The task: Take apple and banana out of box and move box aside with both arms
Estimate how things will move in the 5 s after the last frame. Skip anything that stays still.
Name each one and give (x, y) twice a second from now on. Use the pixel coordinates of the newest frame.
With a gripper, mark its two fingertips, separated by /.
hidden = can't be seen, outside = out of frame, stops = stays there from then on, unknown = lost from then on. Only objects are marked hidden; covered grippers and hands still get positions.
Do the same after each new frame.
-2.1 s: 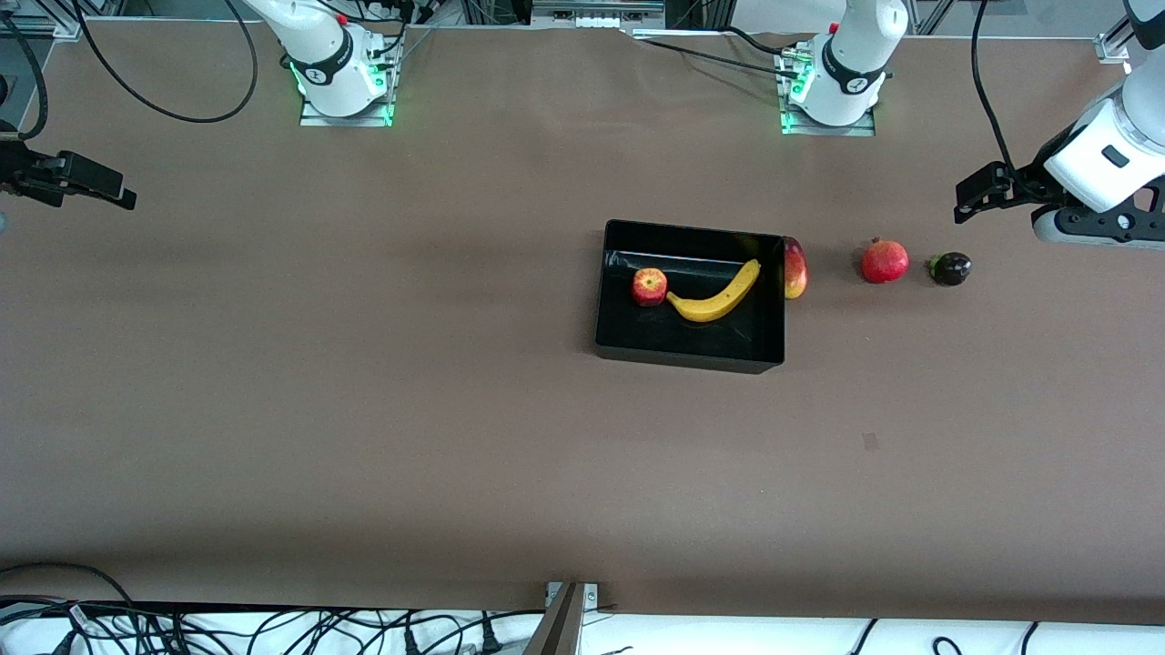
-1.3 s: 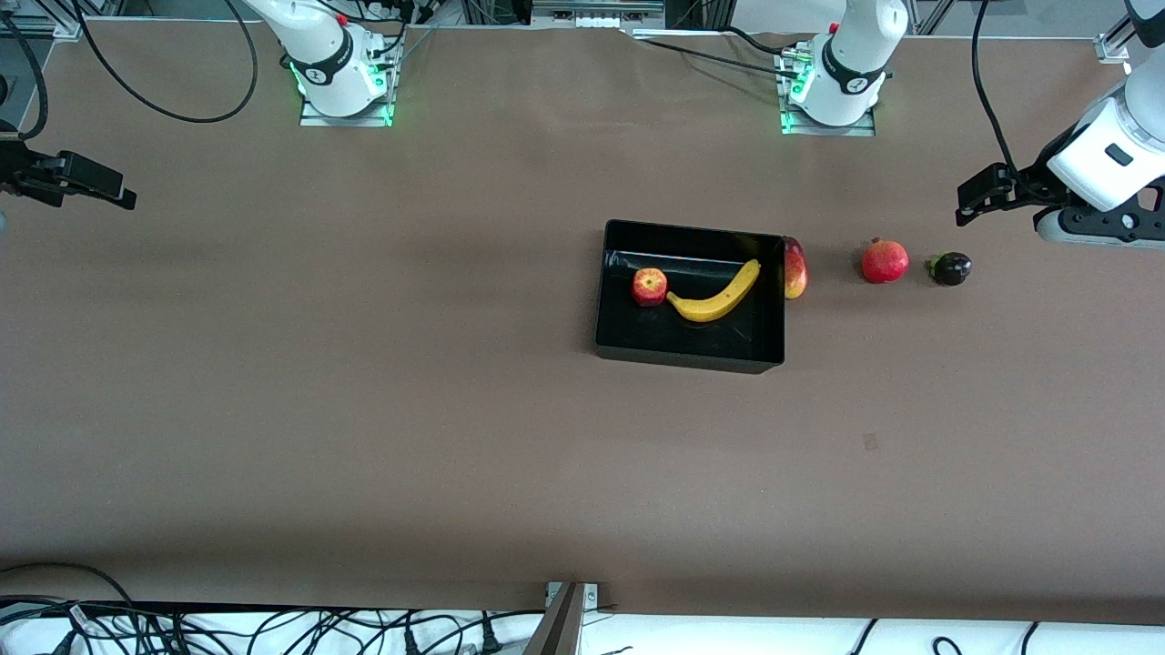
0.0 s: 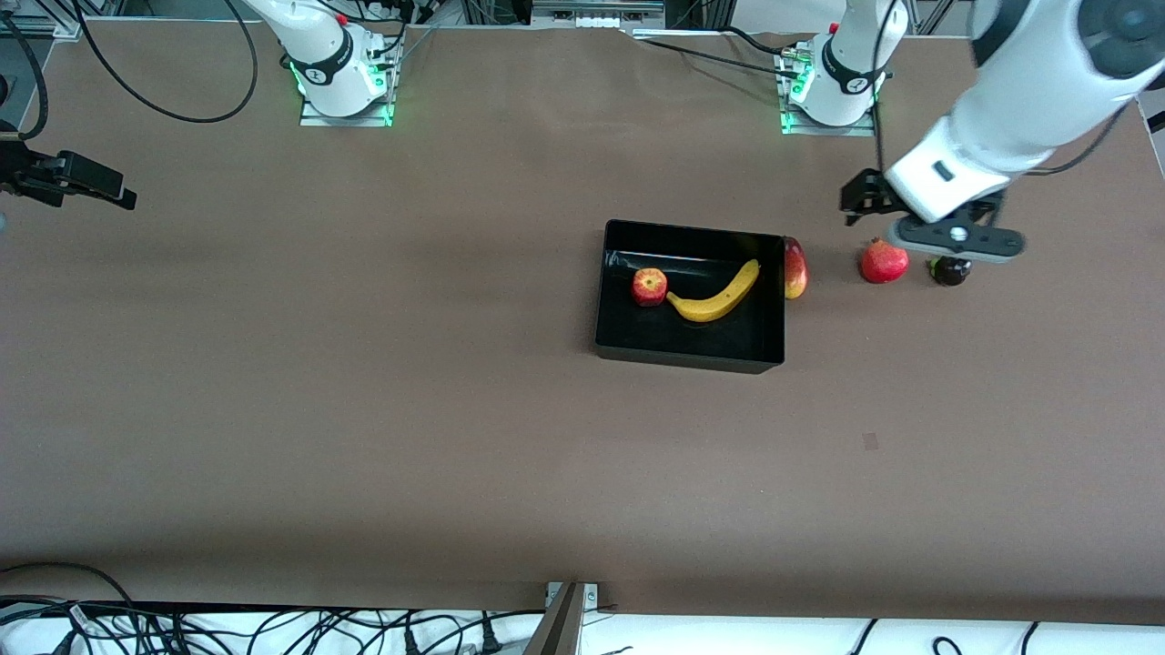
small red-yellow apple: (650, 286) (650, 286) (650, 286) hidden hidden hidden hidden hidden (779, 287) (842, 300) (838, 316)
robot's left gripper: (854, 220)/(921, 230) (720, 237)/(775, 251) (670, 254)/(719, 267) (633, 261)/(678, 274) (632, 276)/(676, 288) (626, 278)/(666, 289) (632, 286)/(662, 296) (661, 274)/(694, 283) (760, 277)/(794, 289) (832, 293)/(864, 309) (823, 313)/(851, 328)

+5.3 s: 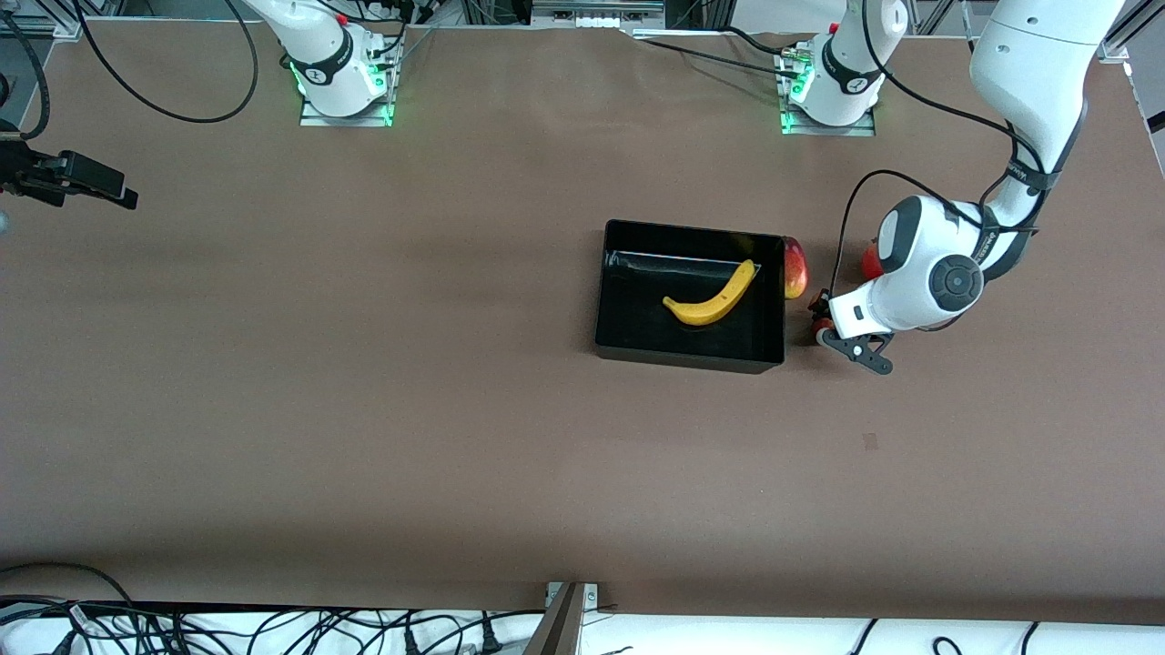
robot's left gripper: (816, 316)/(844, 331) (817, 316)/(852, 336) (820, 293)/(866, 321) (738, 254)/(779, 286) (711, 270)/(747, 300) (697, 272)/(731, 302) (695, 275)/(729, 304) (699, 280)/(721, 300) (708, 290)/(711, 292) (715, 292)/(715, 293) (733, 281)/(734, 282)

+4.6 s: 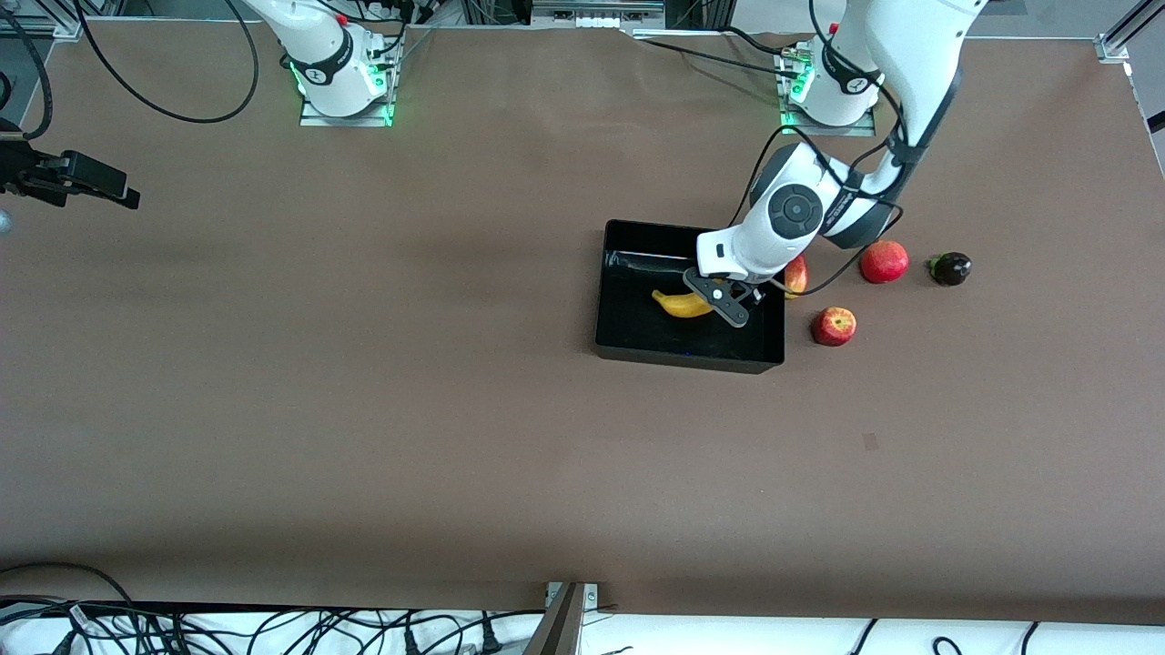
yellow banana: (704, 293) (724, 290) (793, 299) (859, 331) (912, 357) (909, 359) (917, 365) stops
robot's left gripper: (718, 290)/(719, 291) (738, 280)/(739, 281) (810, 285)/(810, 286) (898, 325)/(899, 326) (927, 358)/(928, 359) (923, 364)/(924, 365) (924, 352)/(948, 378) (970, 311)/(1021, 349) (985, 208)/(1056, 241) (998, 177)/(1076, 204) (986, 213)/(1057, 241)
robot's right gripper: (67, 199)/(134, 202) (67, 199)/(134, 202) (67, 199)/(134, 202) (99, 204)/(167, 202) (254, 217)/(318, 198) (389, 231)/(449, 222) (533, 277)/(585, 282) (570, 276)/(619, 284) (573, 287)/(620, 293) (596, 290)/(612, 291) (597, 300)/(599, 300)

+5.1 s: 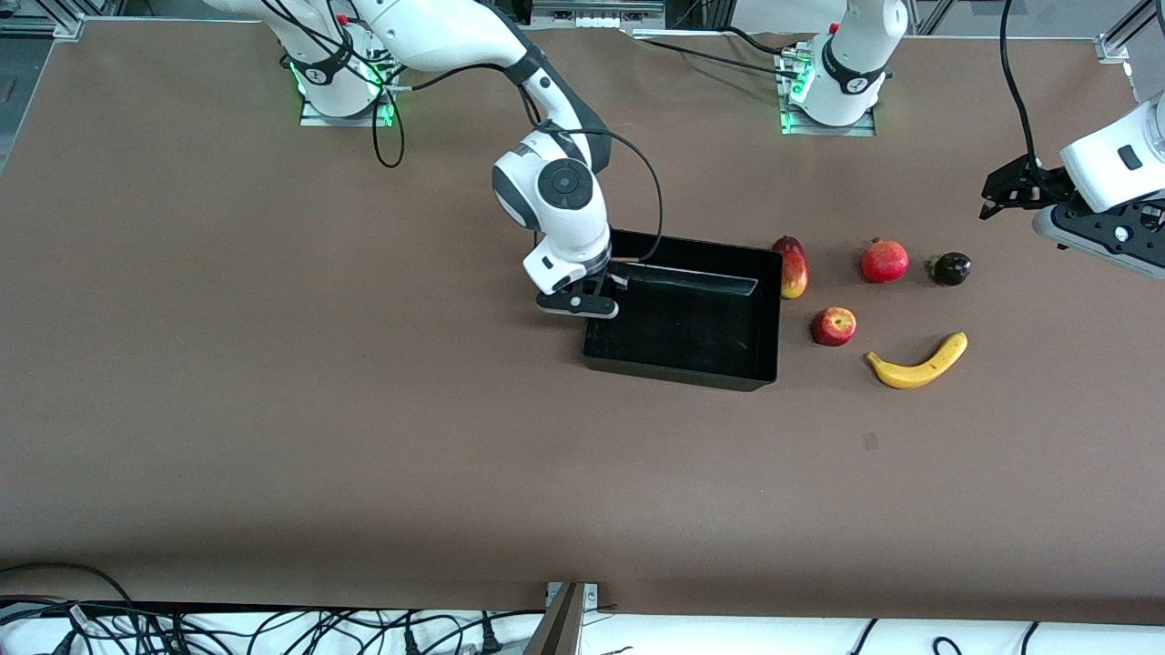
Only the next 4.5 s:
black rectangular box: (683, 309) (628, 304) (488, 287) (362, 304) (334, 314) (344, 313) stops
robot's left gripper: (985, 214)/(1056, 241) (979, 211)/(1051, 235) (968, 206)/(1040, 228) (963, 203)/(1033, 224) (964, 202)/(1034, 224) (969, 204)/(1041, 225) (974, 214)/(1047, 231) (976, 217)/(1049, 230) stops
robot's right gripper: (594, 303)/(595, 303) (532, 301)/(534, 301) (379, 286)/(380, 286) (244, 310)/(246, 310) (252, 314)/(254, 314) (262, 310)/(268, 310) (227, 320)/(270, 319) (125, 291)/(188, 282) (26, 252)/(100, 248) (55, 234)/(124, 235)

